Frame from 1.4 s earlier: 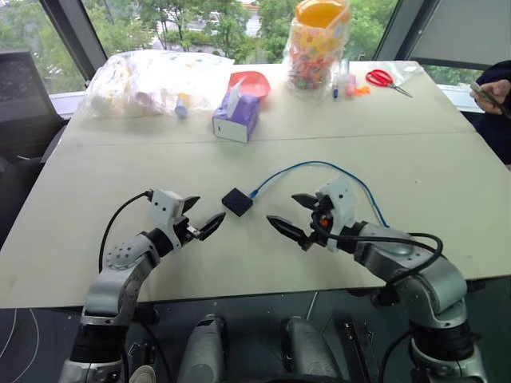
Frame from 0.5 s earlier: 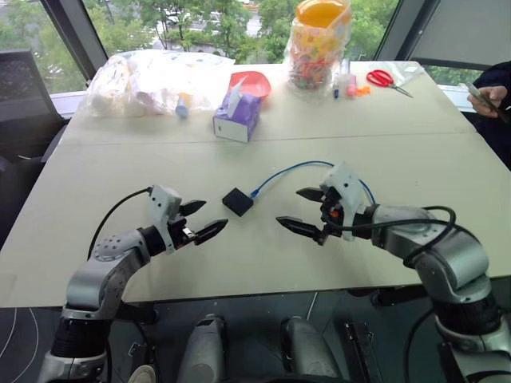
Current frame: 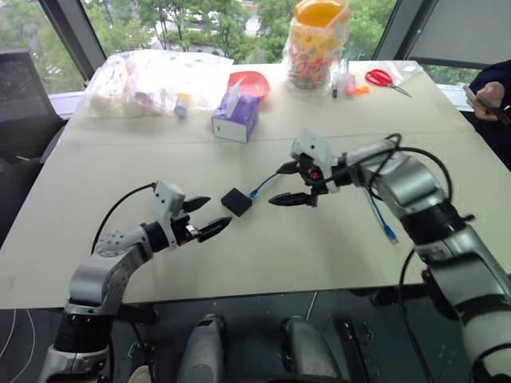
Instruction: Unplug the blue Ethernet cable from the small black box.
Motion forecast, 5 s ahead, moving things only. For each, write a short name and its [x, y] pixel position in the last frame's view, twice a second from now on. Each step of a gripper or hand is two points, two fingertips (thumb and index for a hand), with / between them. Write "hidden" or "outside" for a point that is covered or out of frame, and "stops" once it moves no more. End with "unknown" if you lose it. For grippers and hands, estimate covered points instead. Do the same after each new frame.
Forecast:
small black box: [237, 202] [234, 201] [230, 200] [228, 198] [244, 161] [230, 170] [226, 182] [221, 189] [217, 199] [217, 204] [219, 206]
blue Ethernet cable: [329, 180] hidden hidden hidden hidden [331, 181] [329, 185] [324, 186] [319, 197] [317, 204] [318, 206]
left gripper: [211, 198]/[232, 217] [205, 201]/[228, 219] [198, 204]/[223, 222] [190, 207]/[217, 223] [196, 188]/[221, 199] [216, 184]/[236, 196] [226, 184]/[236, 191] [221, 193]/[230, 198] [217, 204]/[225, 209] [217, 210]/[225, 216] [220, 211]/[227, 218]
right gripper: [275, 172]/[267, 201] [262, 179]/[258, 200] [248, 186]/[249, 199] [237, 192]/[241, 197] [255, 165]/[255, 169] [244, 169]/[244, 176] [241, 183]/[242, 189] [253, 171]/[246, 199] [252, 181]/[246, 212] [246, 194]/[243, 219] [245, 202]/[242, 221]
human hand: [477, 94]/[467, 101] [471, 92]/[462, 100] [466, 91]/[456, 98] [462, 90]/[454, 98] [468, 93]/[460, 101] [465, 93]/[456, 101] [465, 94]/[457, 102] [469, 96]/[461, 104] stops

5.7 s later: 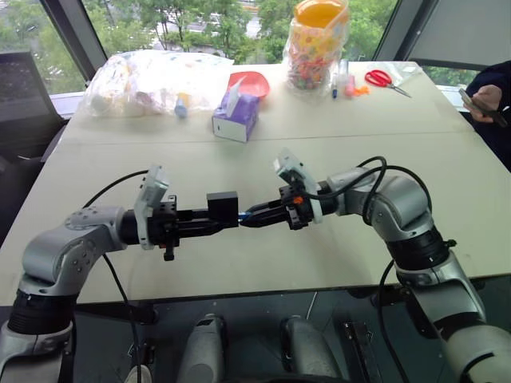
small black box: [223, 209] [226, 209] [227, 214] [224, 218] [218, 223] [216, 222] [217, 217] [218, 215] stops
left gripper: [224, 214]/[231, 221] [226, 213]/[233, 221] [227, 219]/[233, 226] [224, 223]/[231, 231] [218, 228]/[226, 236] [216, 226]/[224, 234] [217, 222]/[225, 229] [218, 220]/[225, 227] stops

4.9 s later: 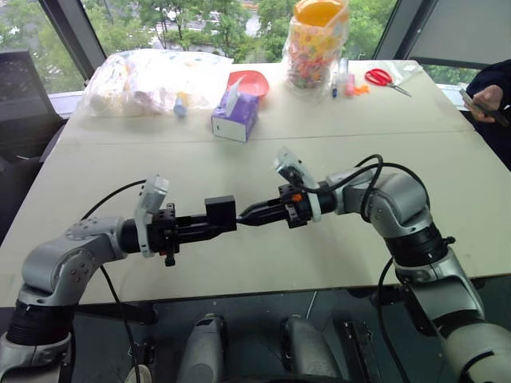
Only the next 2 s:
small black box: [220, 213] [208, 205] [228, 196] [241, 180] [240, 193]
blue Ethernet cable: [319, 211] [331, 203] [337, 194] stops
left gripper: [220, 218]/[228, 226] [208, 211]/[216, 218] [227, 202]/[236, 207] [237, 183]/[245, 188] [227, 176]/[248, 197]
right gripper: [239, 215]/[237, 222] [263, 204]/[261, 210] [287, 156]/[267, 173] [313, 160]/[288, 172] [314, 161]/[288, 175]

